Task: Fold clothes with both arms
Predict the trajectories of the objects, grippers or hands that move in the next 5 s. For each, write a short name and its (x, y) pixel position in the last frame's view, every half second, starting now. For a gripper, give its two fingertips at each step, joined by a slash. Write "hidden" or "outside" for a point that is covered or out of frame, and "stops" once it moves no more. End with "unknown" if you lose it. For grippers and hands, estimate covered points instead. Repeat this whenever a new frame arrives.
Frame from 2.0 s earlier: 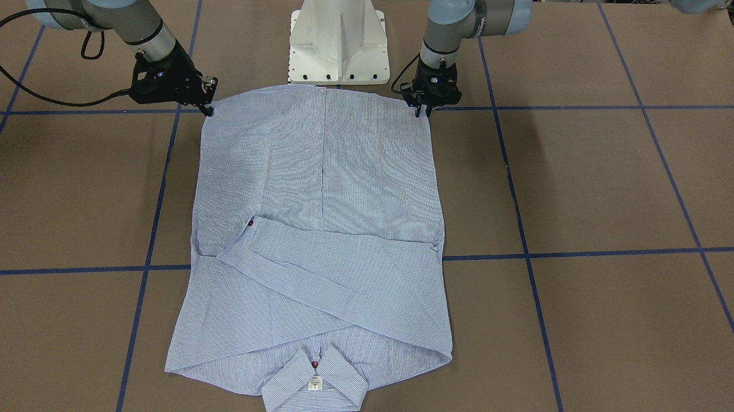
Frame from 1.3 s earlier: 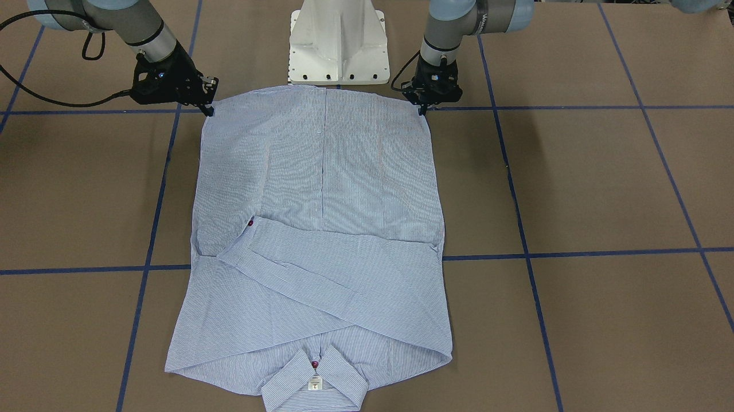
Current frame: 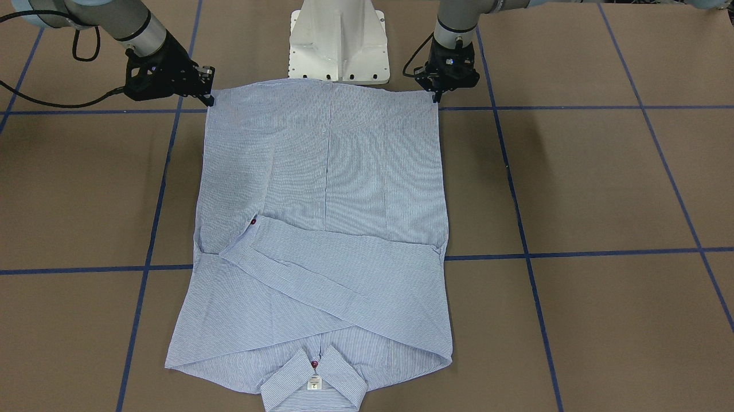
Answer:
light blue striped shirt: (320, 238) (320, 237) (321, 236) (321, 235) (321, 231) (320, 227) (321, 206) (321, 191) (321, 181) (321, 185) (324, 209)
robot's left gripper: (436, 101)/(436, 101) (438, 94)/(438, 94) (438, 95)/(438, 95) (438, 95)/(438, 95) (436, 94)/(436, 94) (433, 82)/(433, 82) (435, 57)/(435, 57) (431, 33)/(430, 33) (427, 23)/(426, 23) (430, 47)/(430, 47) (437, 85)/(436, 85)
robot's right gripper: (213, 103)/(212, 103) (205, 101)/(205, 101) (199, 103)/(198, 103) (197, 104)/(197, 104) (195, 103)/(195, 103) (188, 92)/(188, 92) (174, 66)/(174, 66) (172, 46)/(172, 46) (171, 48)/(171, 48) (174, 85)/(173, 86) (171, 128)/(171, 129)

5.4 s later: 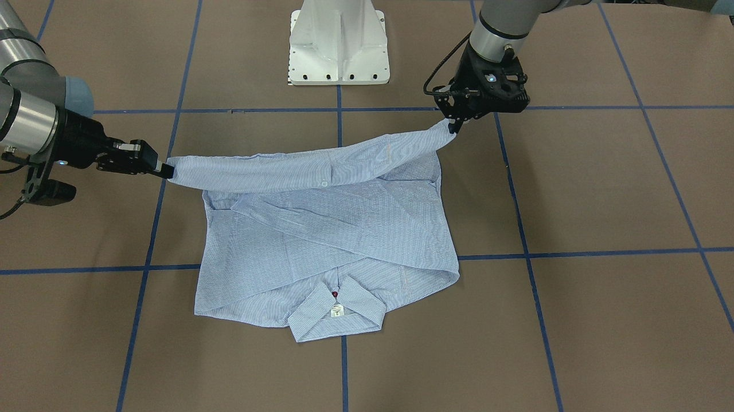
robot's left gripper: (449, 126)/(449, 126) (453, 169)/(453, 169) (460, 215)/(460, 215) (468, 242)/(468, 242) (470, 251)/(470, 251) (472, 251)/(471, 251) (478, 252)/(460, 251) (495, 248)/(455, 247) (493, 241)/(453, 239) stops
robot's right gripper: (172, 172)/(172, 172) (175, 216)/(175, 216) (178, 251)/(178, 251) (174, 270)/(174, 270) (183, 276)/(183, 276) (187, 281)/(187, 281) (202, 280)/(178, 277) (208, 246)/(175, 246) (213, 207)/(181, 209) (219, 192)/(189, 194) (221, 191)/(199, 193)

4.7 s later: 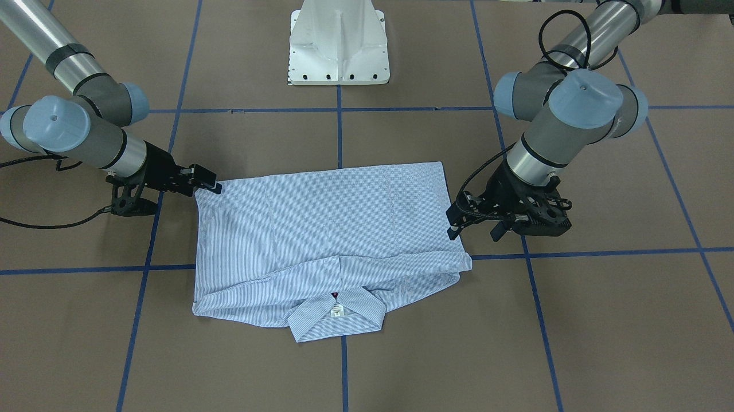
light blue striped shirt: (328, 245) (328, 245) (328, 245) (328, 245) (328, 245) (325, 242) (320, 238) (302, 214) (282, 187) (262, 160) (258, 154)
robot's left gripper: (492, 238)/(452, 236) (492, 238)/(452, 236) (492, 238)/(452, 236) (493, 238)/(454, 237) (493, 238)/(454, 237) (494, 238)/(454, 236) (494, 237)/(454, 235) (494, 236)/(454, 233) (494, 230)/(454, 227) (491, 224)/(451, 220) (455, 179)/(418, 174)
robot's right gripper: (220, 190)/(192, 193) (218, 194)/(197, 196) (214, 198)/(192, 199) (218, 195)/(198, 196) (206, 198)/(206, 198) (206, 198)/(205, 198) (204, 178)/(204, 178) (202, 112)/(201, 112) (194, 63)/(194, 63) (192, 48)/(182, 53) (179, 72)/(152, 87)

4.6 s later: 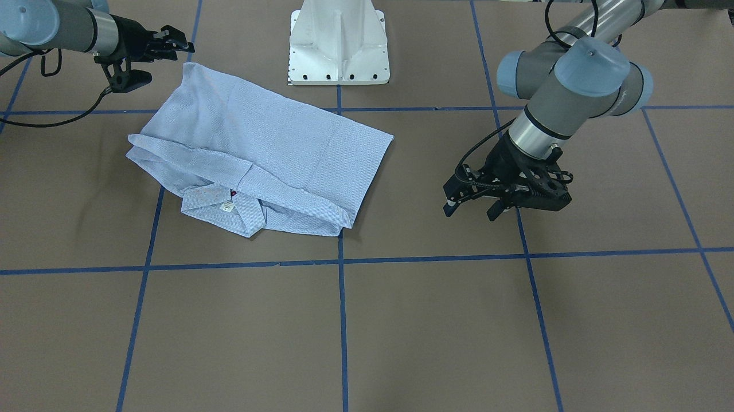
light blue striped shirt: (258, 154) (258, 154) (258, 154) (258, 154) (258, 154) (258, 154) (258, 154) (258, 154) (268, 165) (290, 187) (307, 208)
robot's left gripper: (489, 220)/(449, 216) (442, 167)/(406, 163) (401, 133)/(371, 136) (400, 126)/(371, 133) (398, 128)/(372, 134) (396, 133)/(374, 139) (392, 136)/(379, 140) (384, 137)/(384, 137) (402, 161)/(402, 161) (413, 220)/(413, 220) (412, 284)/(412, 284)
robot's right gripper: (193, 50)/(178, 56) (170, 78)/(144, 93) (148, 94)/(122, 112) (145, 95)/(119, 113) (145, 96)/(118, 114) stops

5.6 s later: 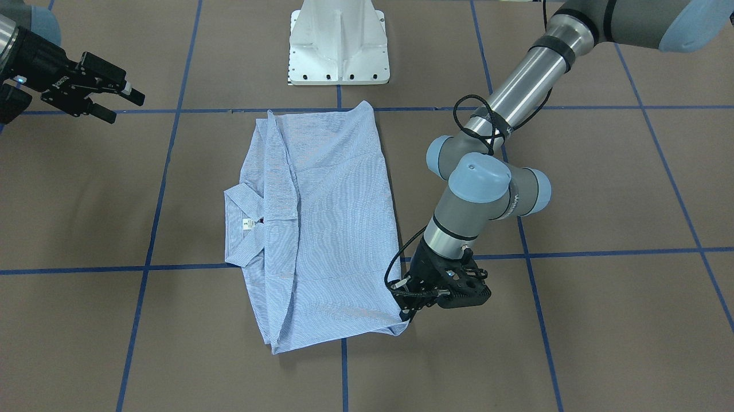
robot's left gripper: (406, 317)/(406, 317) (403, 322)/(401, 322) (432, 320)/(398, 323) (478, 283)/(440, 283) (515, 251)/(476, 248) (517, 247)/(478, 244) (514, 247)/(476, 243) (512, 247)/(474, 243) (510, 246)/(471, 242) (505, 245)/(467, 241) (499, 242)/(461, 239)
robot's right gripper: (143, 103)/(117, 119) (150, 108)/(123, 124) (180, 129)/(149, 143) (243, 158)/(203, 167) (297, 181)/(255, 188) (306, 195)/(265, 201) (305, 196)/(266, 201) (302, 194)/(263, 199) (303, 192)/(264, 197) (298, 193)/(259, 198) (287, 198)/(247, 202)

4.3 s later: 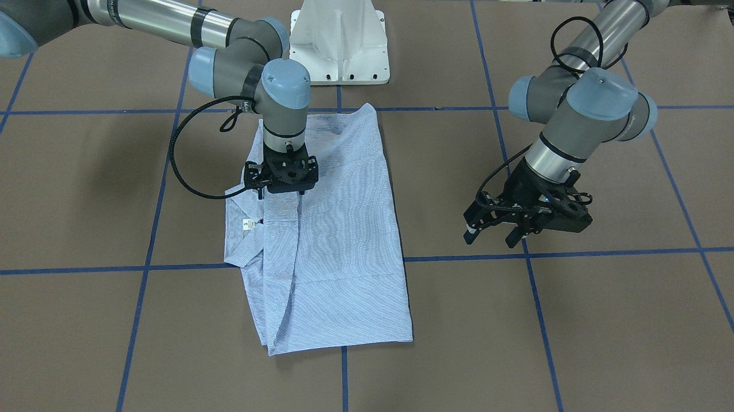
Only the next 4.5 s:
robot's left gripper: (507, 245)/(468, 241) (500, 242)/(462, 239) (498, 242)/(460, 238) (490, 238)/(453, 235) (480, 232)/(443, 228) (478, 228)/(441, 223) (454, 205)/(417, 198) (411, 167)/(375, 162) (390, 145)/(357, 143) (386, 134)/(356, 133)
robot's right gripper: (300, 193)/(261, 197) (292, 196)/(253, 201) (272, 194)/(232, 199) (235, 197)/(193, 202) (225, 205)/(180, 212) (254, 204)/(210, 215) (265, 182)/(222, 194) (262, 169)/(218, 179) stops

